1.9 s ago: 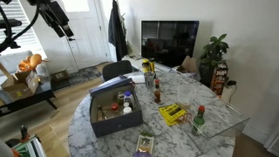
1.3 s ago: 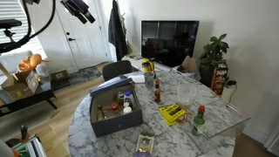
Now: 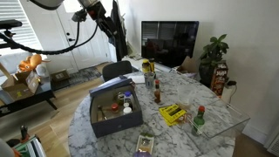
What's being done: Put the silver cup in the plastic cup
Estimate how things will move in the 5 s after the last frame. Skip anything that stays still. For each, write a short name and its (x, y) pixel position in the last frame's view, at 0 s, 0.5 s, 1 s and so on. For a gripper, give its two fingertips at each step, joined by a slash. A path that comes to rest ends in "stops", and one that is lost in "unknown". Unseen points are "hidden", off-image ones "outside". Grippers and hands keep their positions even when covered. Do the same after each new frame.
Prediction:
gripper: (119, 38)/(112, 37) (134, 50)/(127, 50) (135, 49)/(128, 49) (139, 59)/(135, 57) (144, 70)/(139, 68) (143, 70)/(138, 67) (155, 72)/(149, 67) (155, 72)/(149, 67) (157, 78)/(151, 72) (155, 79)/(151, 76) (154, 80)/(150, 76)

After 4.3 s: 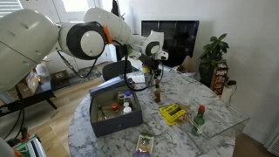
silver cup: (150, 80) (150, 80) (150, 80) (150, 80) (150, 75) (152, 66) (161, 63) (176, 64) (183, 68) (183, 76) (185, 77)
gripper: (156, 79)/(151, 75) (155, 80)/(150, 76) (154, 80)/(151, 77) (153, 78)/(153, 77) (152, 72)/(152, 72) (154, 63)/(153, 62) (165, 54)/(165, 54) (183, 56)/(183, 55) (189, 70)/(189, 69) (184, 74)/(184, 73) (186, 74)/(186, 73)

